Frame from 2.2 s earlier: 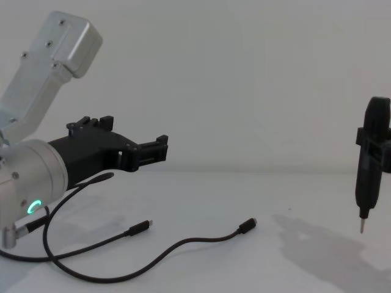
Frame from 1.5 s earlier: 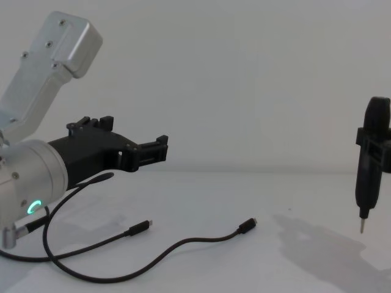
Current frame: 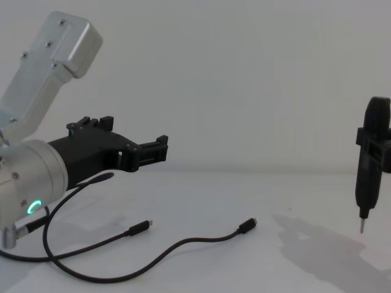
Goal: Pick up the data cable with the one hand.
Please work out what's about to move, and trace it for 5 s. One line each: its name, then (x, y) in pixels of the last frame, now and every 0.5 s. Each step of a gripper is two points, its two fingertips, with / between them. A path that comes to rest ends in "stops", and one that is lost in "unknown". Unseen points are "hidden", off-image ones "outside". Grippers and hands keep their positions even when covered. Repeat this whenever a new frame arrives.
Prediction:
black voltage tester pen: (371, 157) (366, 154) (322, 142) (281, 125) (266, 107) (267, 99) (269, 101) (268, 105) (267, 108) (270, 109) (273, 110)
left gripper: (108, 123)/(164, 143) (118, 121)/(173, 142) (151, 128)/(203, 154) (174, 152)/(221, 184) (168, 195)/(205, 236) (163, 222)/(195, 268) (184, 220)/(220, 258) (189, 221)/(229, 250) (182, 224)/(222, 250) (182, 223)/(219, 252) (174, 229)/(210, 261)
right gripper: (360, 137)/(384, 136) (354, 134)/(379, 133) (311, 123)/(334, 121) (271, 107)/(291, 106) (257, 90)/(277, 89) (257, 82)/(278, 81) (259, 84)/(280, 83) (259, 88)/(279, 87) (258, 90)/(278, 89) (261, 91)/(281, 91) (263, 92)/(284, 92)

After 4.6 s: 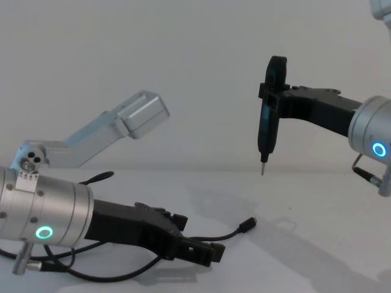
black voltage tester pen: (271, 109) (273, 110) (274, 111) (274, 112) (274, 112) (274, 116) (272, 126) (270, 136) (267, 143) (263, 148) (260, 154)
left gripper: (183, 223)/(219, 253) (172, 231)/(208, 262) (173, 236)/(201, 260) (174, 239)/(198, 259) (175, 240)/(195, 258) (176, 242)/(193, 257) (177, 243)/(190, 255) (177, 244)/(187, 254) (178, 245)/(185, 253) (178, 246)/(184, 252) (178, 247)/(182, 251)
right gripper: (261, 91)/(282, 91) (264, 93)/(284, 93) (265, 93)/(285, 93) (265, 93)/(285, 93) (265, 93)/(285, 93) (264, 97)/(285, 97) (262, 107)/(283, 107) (260, 117)/(281, 117) (257, 125)/(277, 125) (254, 130)/(273, 130) (250, 136)/(269, 136)

